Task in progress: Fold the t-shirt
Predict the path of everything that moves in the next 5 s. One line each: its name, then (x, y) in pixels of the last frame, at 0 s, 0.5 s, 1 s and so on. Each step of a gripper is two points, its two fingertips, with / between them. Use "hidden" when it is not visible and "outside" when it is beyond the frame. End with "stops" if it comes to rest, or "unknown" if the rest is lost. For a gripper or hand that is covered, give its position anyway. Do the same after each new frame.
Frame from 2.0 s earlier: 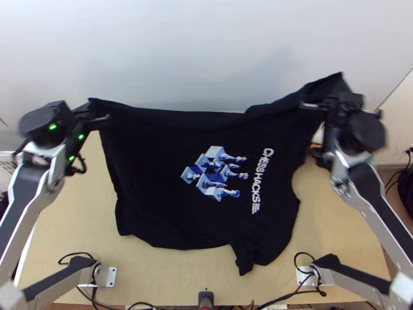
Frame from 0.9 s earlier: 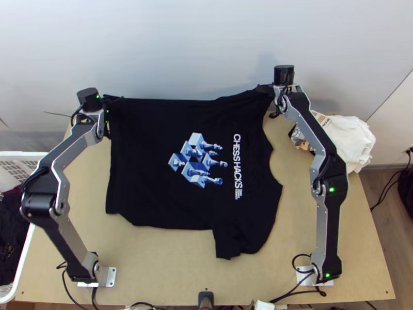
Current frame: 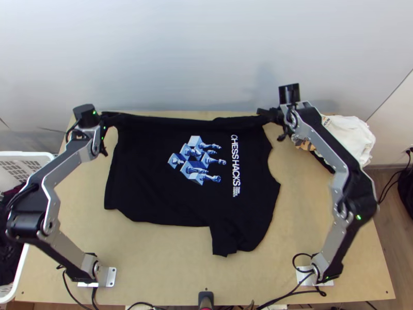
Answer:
black printed t-shirt: (192, 176) (194, 182) (195, 185) stops
robot's left gripper: (105, 114)/(105, 114) (103, 137)/(103, 137) (104, 153)/(104, 153) (106, 165)/(106, 165) (98, 175)/(113, 170) (93, 199)/(109, 194) (100, 208)/(113, 205) (110, 204)/(111, 204) (109, 197)/(109, 197) (105, 192)/(105, 192) (104, 190)/(104, 190)
robot's right gripper: (274, 115)/(275, 115) (274, 141)/(274, 141) (273, 162)/(274, 162) (271, 171)/(274, 171) (265, 163)/(288, 166) (268, 167)/(292, 169) (268, 184)/(292, 184) (265, 195)/(289, 194) (251, 227)/(272, 221) (242, 247)/(261, 238) (241, 244)/(249, 239)

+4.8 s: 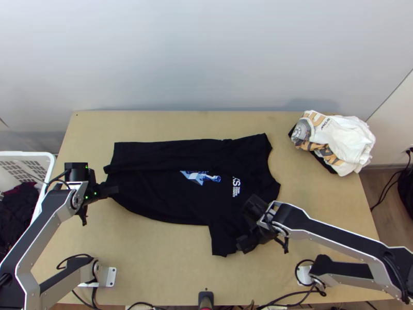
black printed t-shirt: (197, 185) (199, 183) (199, 172) (199, 163) (198, 157) (197, 155) (197, 156) (198, 156) (200, 156) (201, 156) (201, 153)
robot's left gripper: (104, 190)/(104, 190) (103, 189)/(103, 189) (99, 177)/(99, 177) (101, 152)/(101, 152) (107, 133)/(107, 133) (113, 135)/(113, 135) (102, 137)/(120, 132) (103, 150)/(122, 147) (113, 155)/(130, 153) (128, 158)/(129, 158) (130, 145)/(131, 145)
robot's right gripper: (239, 248)/(255, 239) (245, 233)/(246, 233) (254, 191)/(254, 191) (256, 154)/(256, 154) (255, 138)/(255, 138) (252, 139)/(255, 140) (242, 129)/(263, 132) (229, 132)/(251, 132) (221, 142)/(244, 140) (218, 141)/(240, 140) (209, 145)/(231, 143)

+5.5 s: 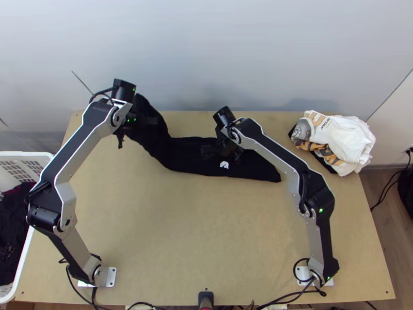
black printed t-shirt: (200, 149) (205, 143) (219, 142) (228, 146) (236, 152) (237, 154) (239, 156) (240, 157) (240, 158) stops
robot's left gripper: (138, 121)/(139, 121) (154, 108)/(156, 108) (177, 105)/(178, 105) (219, 113)/(220, 113) (247, 130)/(248, 131) (256, 149)/(260, 150) (229, 126)/(251, 131) (189, 136)/(211, 140) (191, 140)/(212, 144) (197, 131)/(218, 133) (209, 155)/(228, 160)
robot's right gripper: (203, 157)/(224, 155) (207, 164)/(227, 162) (224, 136)/(246, 138) (258, 127)/(280, 133) (275, 129)/(297, 138) (277, 131)/(299, 141) (267, 136)/(288, 144) (232, 146)/(253, 149) (242, 169)/(262, 172) (253, 153)/(273, 159) (255, 140)/(275, 147)

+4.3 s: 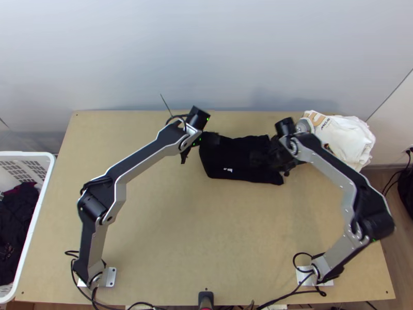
black printed t-shirt: (241, 159) (241, 160) (241, 161) (241, 162) (241, 162) (241, 162) (241, 162) (241, 161) (240, 160) (242, 156) (253, 141)
robot's left gripper: (193, 133)/(214, 136) (206, 144)/(226, 147) (211, 170)/(230, 176) (202, 140)/(223, 144) (145, 116)/(169, 112) (103, 127)/(127, 119) (88, 139)/(112, 129) (89, 140)/(112, 130) (92, 138)/(115, 128) (93, 135)/(115, 126) (93, 132)/(116, 122)
robot's right gripper: (249, 164)/(269, 168) (255, 142)/(275, 148) (255, 138)/(275, 145) (249, 139)/(270, 146) (235, 159)/(257, 154) (247, 188)/(261, 168) (246, 194)/(253, 172) (237, 190)/(241, 169) (234, 182)/(239, 162) (235, 167)/(236, 161) (240, 146)/(241, 144)

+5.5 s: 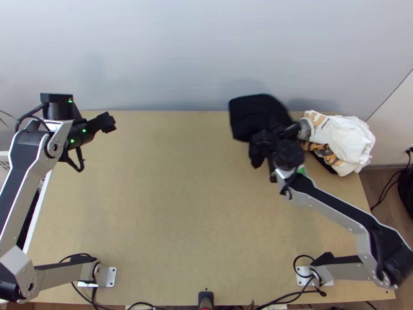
black printed t-shirt: (263, 125) (336, 105) (377, 107) (363, 119) (352, 125) (348, 126) (348, 124) (345, 130) (341, 139) stops
white t-shirt with orange print: (334, 141) (334, 141) (334, 141) (334, 142) (332, 143) (332, 143) (333, 142) (332, 143) (329, 147) stops
robot's left gripper: (89, 132)/(112, 121) (86, 137)/(110, 127) (83, 144)/(107, 134) (57, 150)/(82, 138) (55, 153)/(79, 141) (58, 153)/(82, 141) (56, 157)/(80, 145) (54, 161)/(79, 149) (60, 161)/(84, 148) (60, 162)/(85, 151) (56, 161)/(81, 151)
robot's right gripper: (268, 113)/(270, 111) (357, 89)/(361, 88) (407, 101)/(411, 101) (356, 107)/(359, 107) (343, 123)/(347, 123) (331, 102)/(358, 100) (343, 89)/(372, 91) (335, 117)/(359, 121) (320, 148)/(343, 153) (327, 125)/(354, 129) (315, 120)/(346, 125)

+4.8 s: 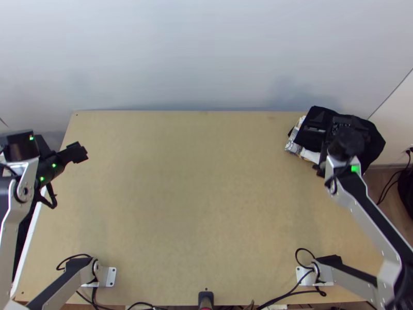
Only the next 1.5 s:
robot's left gripper: (58, 159)/(83, 148) (57, 179)/(83, 171) (62, 192)/(89, 187) (72, 195)/(98, 192)
robot's right gripper: (322, 111)/(353, 115) (298, 149)/(328, 150) (289, 183)/(315, 181) (296, 187)/(324, 184)

